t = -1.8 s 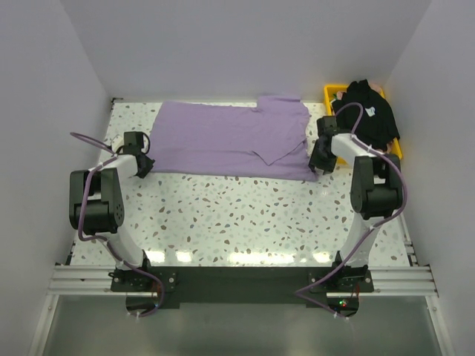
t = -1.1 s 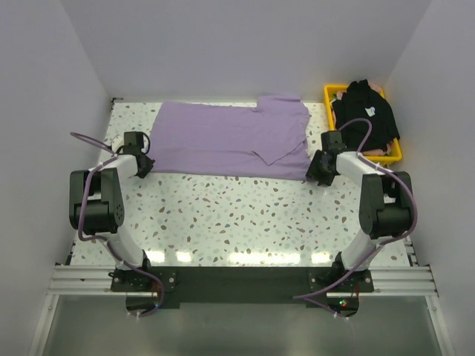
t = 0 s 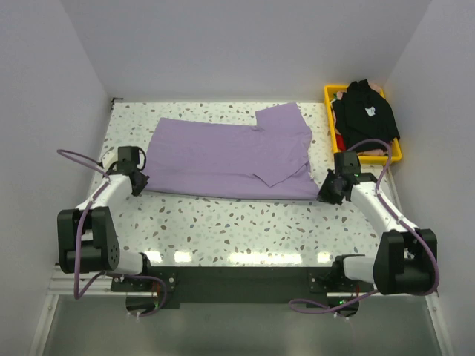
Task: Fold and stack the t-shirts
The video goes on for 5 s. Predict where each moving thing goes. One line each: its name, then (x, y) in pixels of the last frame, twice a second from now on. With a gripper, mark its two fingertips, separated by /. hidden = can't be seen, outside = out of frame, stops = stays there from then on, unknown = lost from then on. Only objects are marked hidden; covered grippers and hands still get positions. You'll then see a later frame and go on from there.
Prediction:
robot's left gripper: (140, 187)/(140, 187) (133, 192)/(144, 177) (156, 174)/(170, 163) (162, 170)/(176, 161) (164, 170)/(178, 161) (166, 171)/(179, 163) stops
robot's right gripper: (319, 199)/(319, 199) (313, 198)/(322, 203) (280, 189)/(290, 190) (268, 191)/(279, 191) (266, 187)/(272, 187) (266, 181)/(266, 181) (256, 164)/(256, 164) (256, 162)/(264, 161) (271, 173)/(280, 173) (276, 172)/(283, 172) (275, 159)/(282, 159)

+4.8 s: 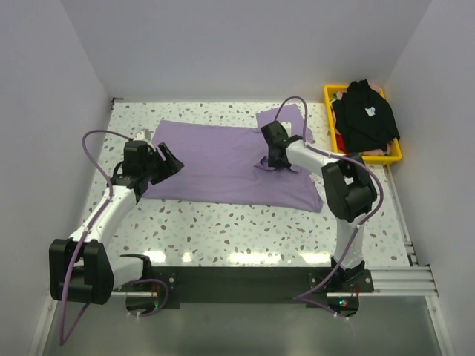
robot's left gripper: (169, 172)/(182, 165) (169, 173)/(182, 165) (168, 170)/(182, 162) (157, 122)/(170, 114) (159, 121)/(171, 117) (160, 120)/(172, 117) (161, 121)/(168, 119) (163, 120)/(163, 120) stops
robot's right gripper: (276, 164)/(283, 164) (275, 149)/(282, 149) (277, 142)/(285, 142) (286, 126)/(294, 127) (282, 118)/(290, 120) (282, 116)/(289, 117) (281, 118)/(289, 119) (292, 115)/(300, 116) (293, 115)/(303, 117) (293, 115)/(299, 117) (292, 117)/(292, 117)

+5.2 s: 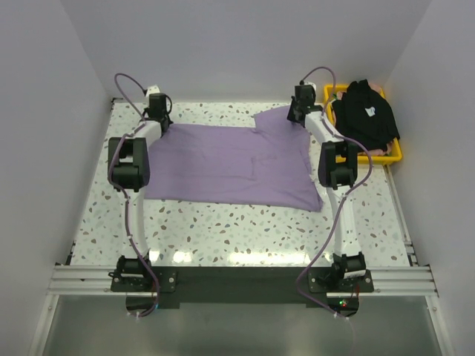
purple t-shirt: (233, 161) (230, 158) (228, 155) (224, 159) (223, 166) (223, 169) stops
robot's left gripper: (161, 121)/(161, 121) (155, 116)/(155, 116) (153, 111)/(153, 111) (147, 116)/(147, 116) (142, 125)/(142, 125) (140, 138)/(140, 138) (135, 155)/(143, 150) (146, 146)/(153, 141) (179, 145)/(186, 141) stops
robot's right gripper: (292, 117)/(292, 117) (297, 110)/(297, 110) (302, 105)/(302, 105) (304, 125)/(304, 125) (302, 141)/(302, 141) (305, 157)/(305, 157) (298, 167)/(303, 169) (290, 146)/(299, 149) (270, 149)/(280, 149) (266, 153)/(274, 153) (268, 160)/(268, 160)

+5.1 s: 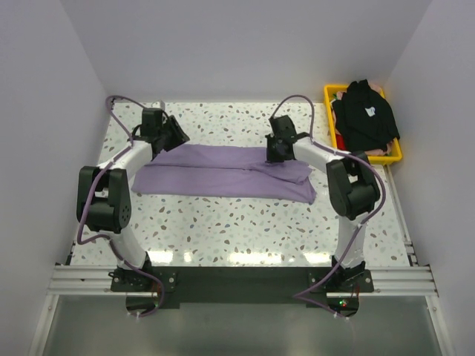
robot's left gripper: (181, 143)/(188, 139) (176, 147)/(183, 142) (173, 159)/(179, 155) (169, 162)/(172, 160) (176, 158)/(182, 154) (227, 162)/(237, 160) (248, 177)/(258, 177) (255, 177)/(257, 178) (256, 173)/(256, 173) (256, 173)/(256, 173) (251, 179)/(251, 179)
robot's right gripper: (268, 161)/(268, 161) (258, 171)/(258, 171) (255, 182)/(255, 182) (255, 182)/(258, 182) (269, 155)/(278, 156) (281, 159)/(291, 160) (287, 164)/(288, 164) (292, 166)/(292, 166) (296, 170)/(296, 170) (296, 176)/(297, 176) (299, 183)/(300, 183)

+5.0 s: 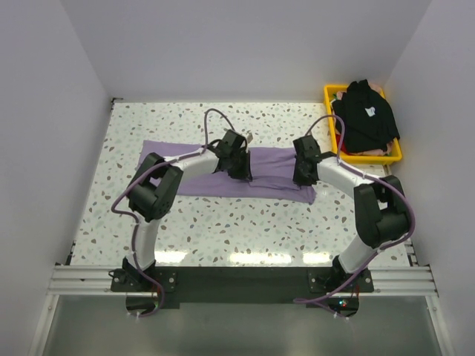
purple t-shirt: (224, 171) (224, 171) (224, 171) (222, 167) (220, 159) (217, 156) (233, 169) (248, 184) (252, 185) stops
robot's left gripper: (250, 179)/(251, 179) (244, 166)/(250, 166) (256, 173)/(258, 173) (244, 175)/(252, 175) (202, 163)/(206, 162) (198, 179)/(200, 179) (237, 193)/(239, 193) (272, 205)/(277, 205) (258, 181)/(268, 181) (234, 158)/(243, 156) (226, 163)/(236, 161)
robot's right gripper: (299, 183)/(300, 183) (293, 172)/(301, 173) (290, 189)/(297, 190) (290, 184)/(296, 185) (289, 157)/(295, 158) (279, 134)/(286, 134) (272, 127)/(280, 126) (263, 123)/(273, 122) (258, 116)/(275, 115) (255, 125)/(272, 126) (253, 145)/(269, 145)

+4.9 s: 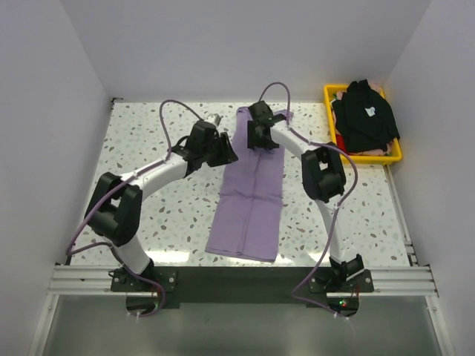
purple t-shirt: (252, 185) (253, 179) (257, 170) (257, 170) (257, 170) (257, 170) (259, 172) (258, 180) (258, 165) (258, 155) (257, 150)
robot's left gripper: (227, 160)/(237, 158) (220, 178)/(230, 176) (215, 194)/(226, 192) (214, 212)/(223, 211) (219, 227)/(225, 226) (223, 232)/(226, 231) (227, 237)/(227, 237) (227, 246)/(227, 246) (237, 207)/(237, 207) (240, 161)/(240, 161) (236, 149)/(237, 149)
robot's right gripper: (254, 147)/(270, 147) (252, 132)/(268, 132) (252, 124)/(271, 124) (272, 137)/(288, 140) (285, 216)/(296, 219) (284, 233)/(294, 236) (287, 242)/(287, 242) (291, 243)/(291, 243) (279, 204)/(279, 204) (277, 167)/(277, 167) (277, 153)/(277, 153)

